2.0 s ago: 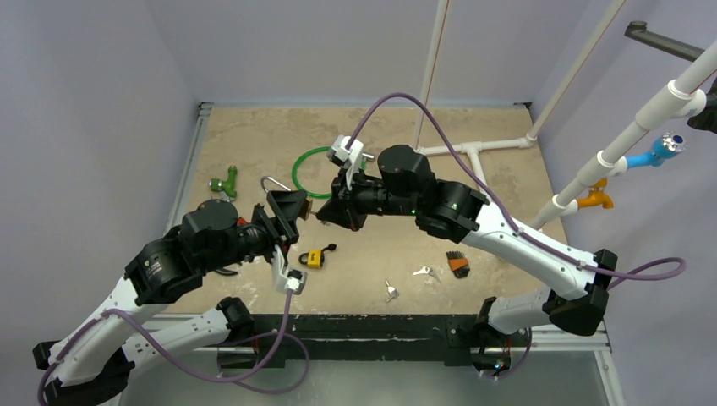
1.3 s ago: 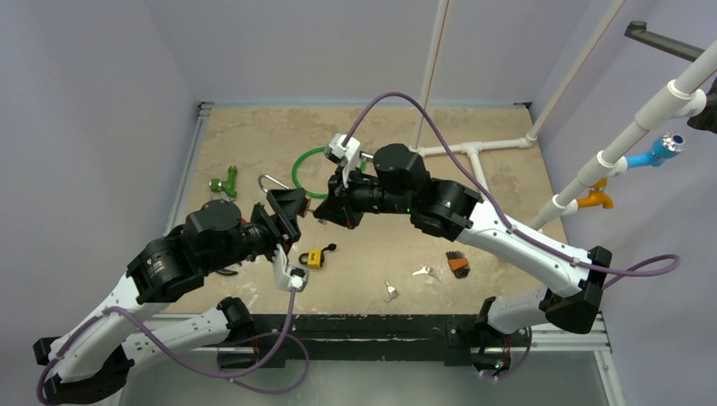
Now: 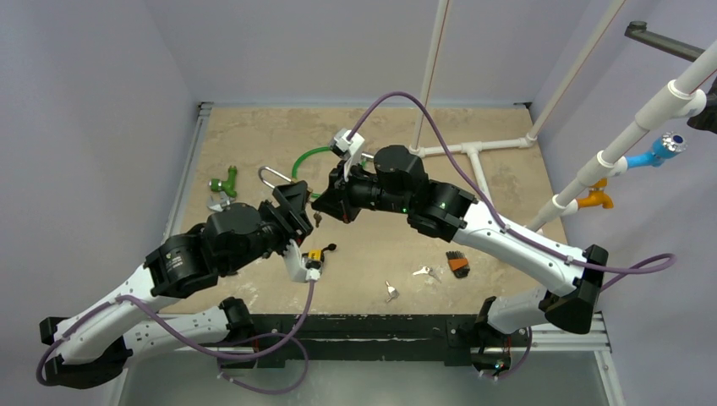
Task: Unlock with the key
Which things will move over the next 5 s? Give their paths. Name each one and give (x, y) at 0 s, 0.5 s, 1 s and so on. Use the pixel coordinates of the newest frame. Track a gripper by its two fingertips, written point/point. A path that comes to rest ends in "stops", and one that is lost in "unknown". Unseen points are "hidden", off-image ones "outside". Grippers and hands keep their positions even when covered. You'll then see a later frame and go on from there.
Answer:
brass padlock with long shackle: (287, 188) (285, 188) (282, 187) (280, 188) (280, 188) (281, 188) (283, 188) (293, 201) (303, 214) (310, 224) (313, 225)
silver padlock keys on ring: (316, 211) (314, 210) (312, 210) (310, 208) (310, 206) (312, 205) (315, 204) (325, 213) (335, 222) (342, 230) (345, 234)
robot's left gripper: (306, 185)/(297, 200) (306, 186)/(296, 201) (303, 186)/(294, 200) (301, 186)/(293, 201) (301, 183)/(295, 199) (296, 182)/(291, 198) (304, 184)/(300, 200) (304, 186)/(300, 202) (277, 179)/(285, 228) (309, 205)/(303, 253) (321, 226)/(318, 247)
robot's right gripper: (312, 205)/(312, 204) (310, 205)/(311, 204) (305, 204)/(306, 203) (296, 209)/(302, 202) (296, 209)/(306, 197) (290, 207)/(301, 194) (295, 198)/(311, 184) (295, 199)/(298, 195) (322, 219)/(324, 215) (323, 232)/(324, 227) (325, 233)/(326, 228)

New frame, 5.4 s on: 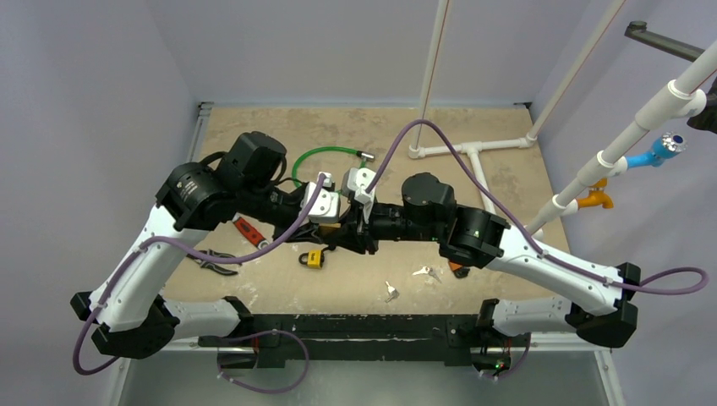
brass padlock with long shackle: (315, 227) (314, 230) (308, 238) (306, 238) (303, 239) (301, 241) (301, 242) (309, 243) (316, 238) (323, 237) (326, 225)
silver padlock keys on ring: (346, 237) (348, 242) (339, 248) (338, 249) (333, 249) (331, 250) (329, 252) (344, 255) (348, 247) (356, 245) (359, 230)
robot's left gripper: (326, 232)/(325, 240) (323, 234)/(322, 241) (314, 241)/(312, 248) (312, 241)/(310, 249) (309, 242)/(308, 249) (304, 243)/(302, 250) (300, 249)/(300, 256) (315, 249)/(314, 256) (333, 244)/(331, 251) (332, 240)/(330, 248) (332, 228)/(331, 236)
robot's right gripper: (324, 237)/(326, 231) (336, 234)/(342, 207) (345, 246)/(346, 235) (343, 248)/(344, 242) (337, 246)/(337, 245) (330, 246)/(330, 244) (323, 251)/(323, 250) (329, 247)/(329, 246) (342, 246)/(346, 219) (353, 237)/(353, 235) (364, 214)/(365, 211)

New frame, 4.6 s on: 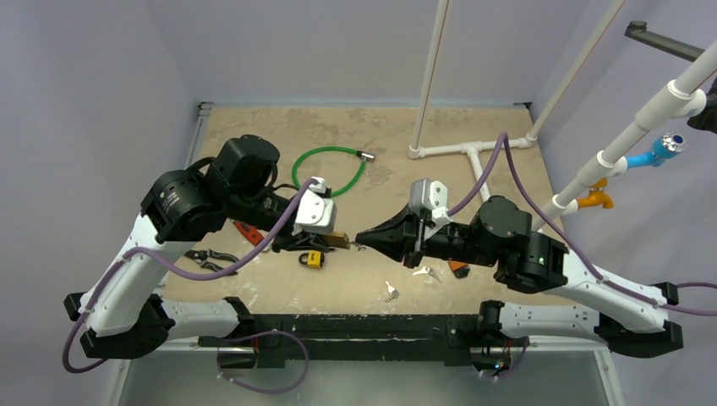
brass padlock with long shackle: (324, 237) (327, 222) (329, 209) (330, 205) (328, 206) (321, 214) (317, 221) (318, 222) (315, 227) (312, 230) (310, 231)
silver padlock keys on ring: (357, 244) (359, 227) (360, 210) (360, 202) (357, 200) (349, 212) (347, 224) (349, 229) (346, 235) stops
robot's left gripper: (332, 240)/(330, 247) (333, 220)/(333, 228) (332, 209)/(334, 216) (335, 206)/(337, 212) (335, 206)/(337, 212) (325, 217)/(327, 223) (325, 223)/(326, 230) (327, 225)/(326, 233) (323, 232)/(322, 240) stops
robot's right gripper: (356, 237)/(356, 235) (364, 201)/(366, 199) (375, 180)/(378, 179) (361, 184)/(363, 183) (353, 184)/(354, 183) (341, 196)/(342, 195) (357, 210)/(374, 193) (359, 236)/(370, 213) (348, 241)/(354, 217) (336, 238)/(340, 222) (337, 230)/(338, 228)

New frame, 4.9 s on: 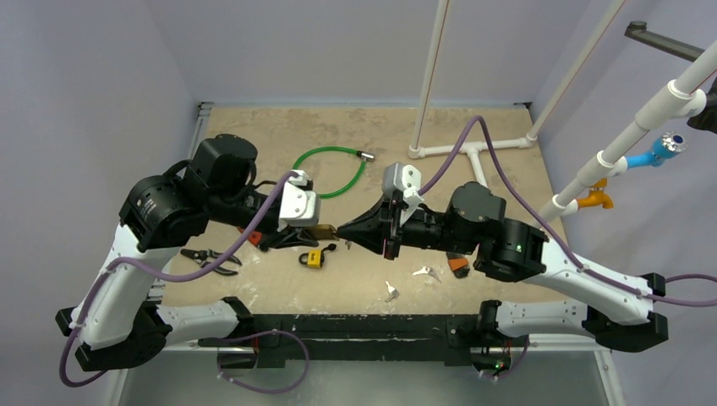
silver padlock keys on ring: (344, 239) (341, 233) (337, 238) (335, 240) (332, 237) (330, 231) (337, 229) (346, 226) (350, 244) (346, 253) (348, 247)
robot's left gripper: (319, 233)/(319, 241) (317, 233)/(316, 241) (316, 232)/(315, 240) (314, 230)/(313, 238) (308, 224)/(307, 231) (309, 214)/(308, 221) (313, 210)/(312, 217) (317, 223)/(317, 232) (324, 243)/(322, 252) stops
robot's right gripper: (337, 230)/(337, 229) (342, 230)/(344, 224) (334, 230)/(335, 228) (333, 231)/(333, 230) (326, 234)/(326, 232) (325, 228)/(326, 227) (333, 225)/(336, 216) (366, 219)/(372, 196) (355, 232)/(355, 215) (353, 249)/(352, 229) (342, 244)/(341, 240)

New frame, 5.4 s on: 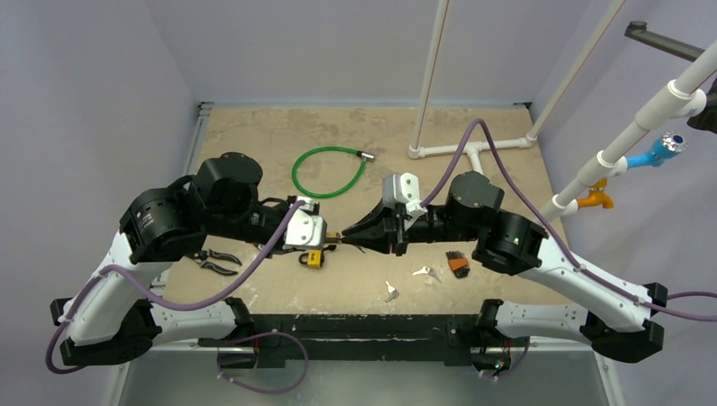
brass padlock with long shackle: (317, 237) (317, 234) (317, 234) (310, 233) (304, 233) (302, 232) (305, 231) (313, 236) (317, 237) (322, 237) (332, 222)
silver padlock keys on ring: (353, 243) (351, 241) (348, 241) (342, 241) (335, 242) (334, 243) (338, 244) (347, 251) (350, 246) (354, 240) (360, 222)
robot's left gripper: (323, 236)/(322, 245) (322, 234)/(321, 243) (322, 234)/(321, 243) (317, 232)/(315, 241) (311, 229)/(309, 238) (310, 225)/(308, 234) (313, 219)/(311, 226) (321, 224)/(320, 232) (322, 226)/(322, 236) (330, 242)/(329, 250) (335, 231)/(336, 237)
robot's right gripper: (342, 236)/(342, 232) (343, 235)/(343, 230) (343, 234)/(343, 232) (336, 236)/(336, 234) (330, 235)/(330, 233) (329, 234)/(329, 233) (331, 231)/(331, 230) (344, 219)/(350, 201) (363, 223)/(368, 194) (358, 240)/(357, 207) (347, 243)/(353, 219)

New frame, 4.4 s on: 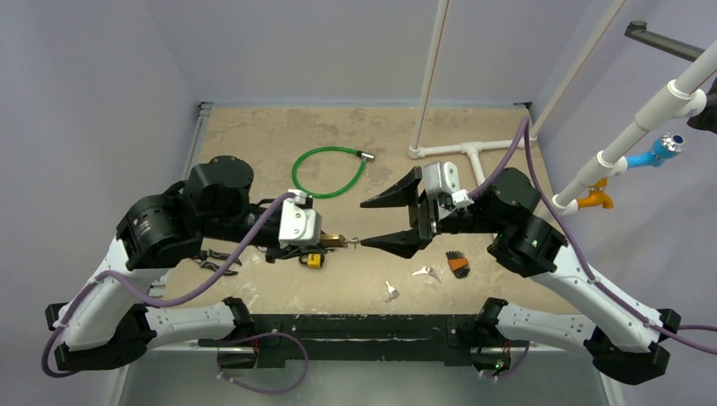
brass padlock with long shackle: (320, 239) (331, 224) (337, 213) (335, 221) (325, 232) stops
silver padlock keys on ring: (353, 242) (359, 224) (361, 211) (363, 227) (353, 237) (351, 240) (351, 239) (352, 233) (354, 232) (350, 234) (348, 238)
robot's left gripper: (328, 239)/(327, 248) (335, 231)/(335, 238) (340, 215)/(341, 221) (341, 224)/(341, 230) (330, 234)/(330, 241) stops
robot's right gripper: (361, 239)/(360, 206) (347, 247)/(350, 222) (371, 214)/(383, 197) (370, 215)/(378, 200) (365, 229)/(366, 214) (352, 236)/(351, 220) (347, 238)/(347, 233) (351, 229)/(351, 223) (362, 224)/(362, 222) (358, 230)/(359, 218) (351, 231)/(350, 221)

